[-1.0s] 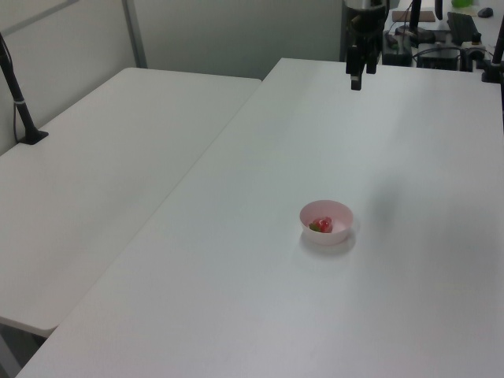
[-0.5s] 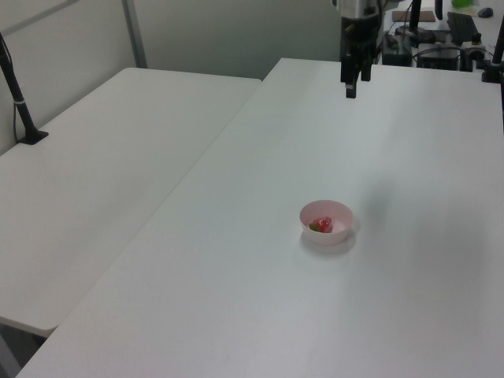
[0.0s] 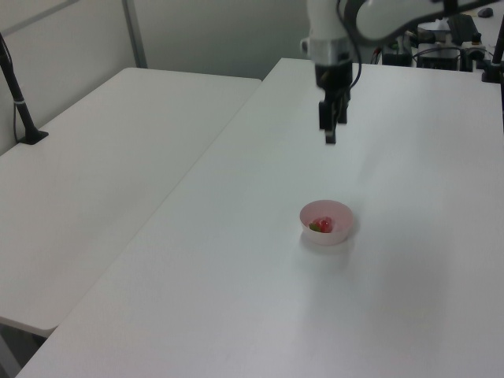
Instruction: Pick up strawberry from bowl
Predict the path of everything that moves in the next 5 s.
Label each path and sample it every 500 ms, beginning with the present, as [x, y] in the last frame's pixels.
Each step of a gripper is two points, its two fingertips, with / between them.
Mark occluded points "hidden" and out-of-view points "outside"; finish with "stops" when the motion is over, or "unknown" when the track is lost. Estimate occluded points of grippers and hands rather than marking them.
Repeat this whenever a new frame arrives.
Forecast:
gripper: [341, 126]/[330, 145] [320, 188]/[312, 211] [320, 203]/[320, 225] [324, 209]/[330, 231] [326, 219]/[333, 239] [323, 218]/[327, 233] [313, 191]/[317, 206] [318, 205]/[325, 223] [322, 219]/[329, 234] [322, 220]/[328, 232] [318, 215]/[323, 226]

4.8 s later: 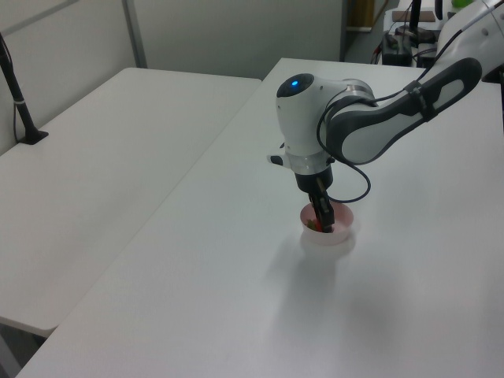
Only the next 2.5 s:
red strawberry: [320, 224] [311, 210] [317, 172] [322, 156] [325, 165] [325, 165]
gripper: [321, 219]/[327, 231] [314, 205]/[319, 216] [314, 152]/[315, 162] [327, 147]/[327, 157] [326, 115]/[322, 134] [363, 64]/[356, 80]

